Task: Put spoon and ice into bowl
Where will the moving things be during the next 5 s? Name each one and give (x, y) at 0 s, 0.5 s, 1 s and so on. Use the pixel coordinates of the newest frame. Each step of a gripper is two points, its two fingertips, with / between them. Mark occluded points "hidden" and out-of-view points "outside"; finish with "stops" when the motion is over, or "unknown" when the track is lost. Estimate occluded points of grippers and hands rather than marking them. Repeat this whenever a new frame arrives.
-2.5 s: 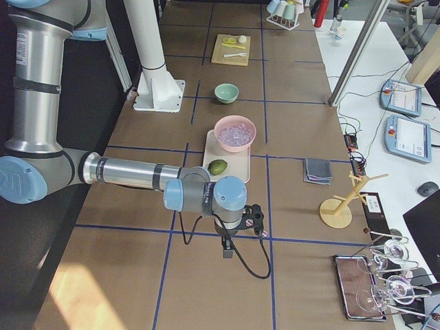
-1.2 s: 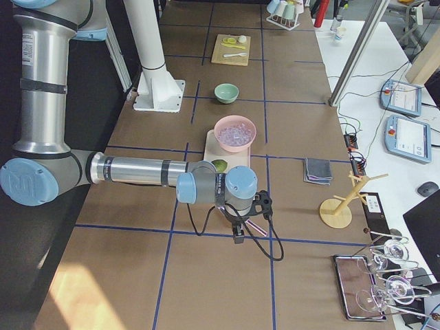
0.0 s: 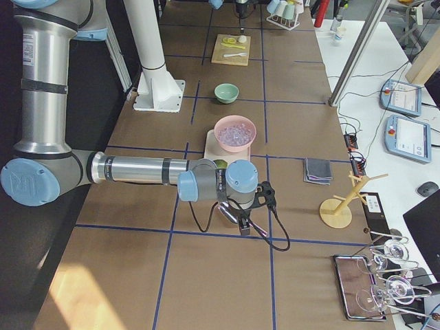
white spoon: (235, 55) (235, 55) (235, 55) (235, 55) (235, 55) (235, 56) (236, 58) (236, 60) (231, 71) (227, 81) (224, 86)
robot's left gripper: (241, 27)/(242, 33) (235, 46)/(236, 53) (235, 51)/(235, 57) (234, 53)/(234, 59) (233, 56)/(233, 59) (233, 56)/(233, 58) (234, 55)/(234, 56) (234, 62)/(232, 63) (226, 73)/(224, 73) (226, 83)/(224, 83) (224, 85)/(219, 87)

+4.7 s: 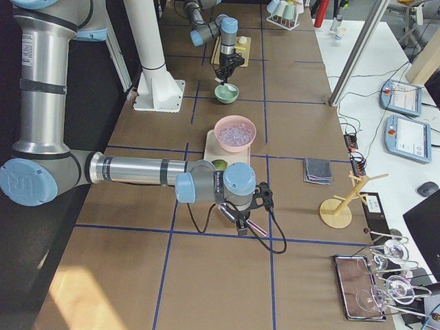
robot's left gripper: (224, 85)/(222, 85) (225, 83)/(217, 86) (236, 66)/(227, 72) (247, 40)/(242, 48) (253, 14)/(249, 21) outside/(240, 2) outside outside stops
robot's right gripper: (235, 206)/(240, 229) (235, 206)/(240, 229) (234, 206)/(240, 230) (234, 207)/(239, 231) (238, 204)/(243, 228) (243, 197)/(249, 220) (246, 168)/(250, 189) (241, 136)/(245, 154) (235, 124)/(240, 139) stops

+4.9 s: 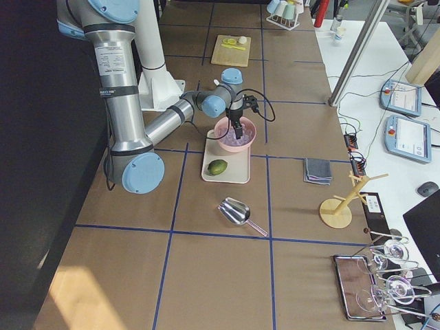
clear ice cube: (238, 140) (238, 140) (238, 140) (238, 139) (238, 135) (237, 127) (235, 104) (232, 95) (228, 95) stops
robot's right gripper: (233, 126)/(238, 139) (233, 130)/(237, 141) (234, 130)/(238, 139) (234, 132)/(238, 141) (235, 134)/(237, 138) (238, 122)/(238, 125) (237, 99)/(237, 102) (231, 88)/(230, 91) (227, 92)/(226, 94) (228, 88)/(225, 95) (239, 78)/(235, 88)

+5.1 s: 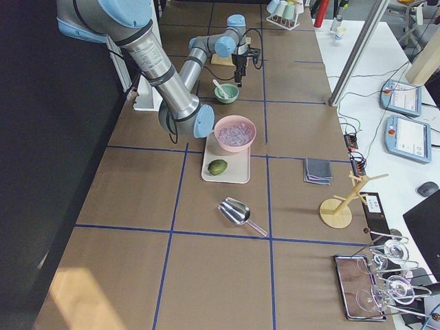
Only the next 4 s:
robot's right gripper: (245, 77)/(241, 87) (268, 90)/(269, 103) (279, 129)/(286, 145) (263, 174)/(272, 193) (230, 213)/(235, 236) (217, 218)/(220, 243) (218, 217)/(221, 242) stops

